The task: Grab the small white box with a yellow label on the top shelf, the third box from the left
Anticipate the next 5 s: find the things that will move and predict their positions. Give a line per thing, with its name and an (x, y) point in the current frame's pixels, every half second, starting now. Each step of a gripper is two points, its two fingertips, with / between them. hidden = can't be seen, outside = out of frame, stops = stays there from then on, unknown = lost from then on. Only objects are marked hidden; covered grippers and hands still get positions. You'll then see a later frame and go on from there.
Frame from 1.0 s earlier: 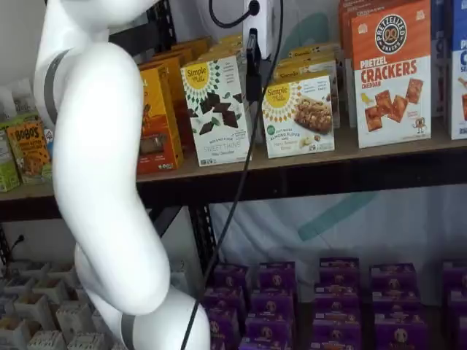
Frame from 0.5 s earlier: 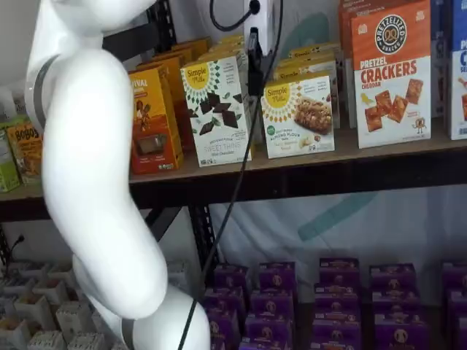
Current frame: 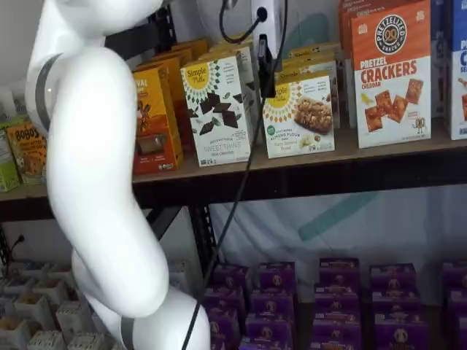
white and yellow almond flour bar box: (298, 116) (298, 116) (298, 116) (298, 116) (298, 116) (297, 116) (296, 115) (295, 114) (289, 116) (279, 122) (261, 139)
white gripper with black fingers: (268, 96)/(274, 87) (276, 98)/(281, 90) (276, 103)/(281, 94) (277, 109)/(281, 100) (277, 109)/(281, 102) (278, 109)/(280, 104) (278, 108)/(280, 103) (278, 106)/(280, 101) (272, 107)/(275, 102) (260, 113)/(263, 108) (241, 131)/(245, 124)

